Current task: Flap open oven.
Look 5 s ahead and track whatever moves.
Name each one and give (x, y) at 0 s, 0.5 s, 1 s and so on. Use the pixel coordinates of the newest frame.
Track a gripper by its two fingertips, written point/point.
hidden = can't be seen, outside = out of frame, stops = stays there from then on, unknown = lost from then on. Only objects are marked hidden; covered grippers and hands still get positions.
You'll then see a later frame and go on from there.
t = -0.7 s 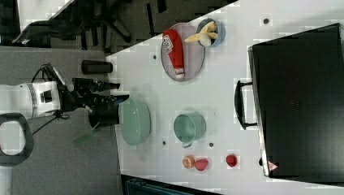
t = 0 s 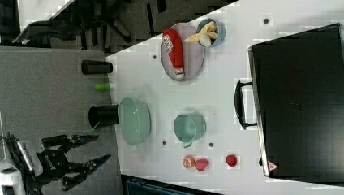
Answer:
oven door with black handle: (254, 103) (254, 103) (254, 103) (254, 103) (254, 103) (254, 103) (254, 103) (252, 103) (248, 103) (243, 103) (242, 103)
black robot gripper: (111, 155)/(98, 137) (140, 145)/(131, 133) (169, 135)/(163, 128) (202, 123)/(198, 119) (229, 116)/(225, 115) (248, 110)/(243, 112) (251, 107)/(246, 108) (251, 104)/(246, 105) (242, 105)/(238, 106) (232, 107)/(230, 108) (230, 108)/(227, 109)

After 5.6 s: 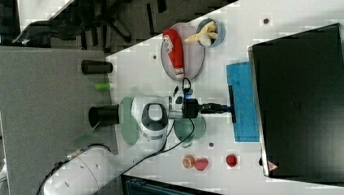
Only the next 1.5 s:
black robot gripper: (232, 109)/(230, 109) (205, 101)/(202, 99) (177, 92)/(174, 89) (162, 87)/(159, 83)

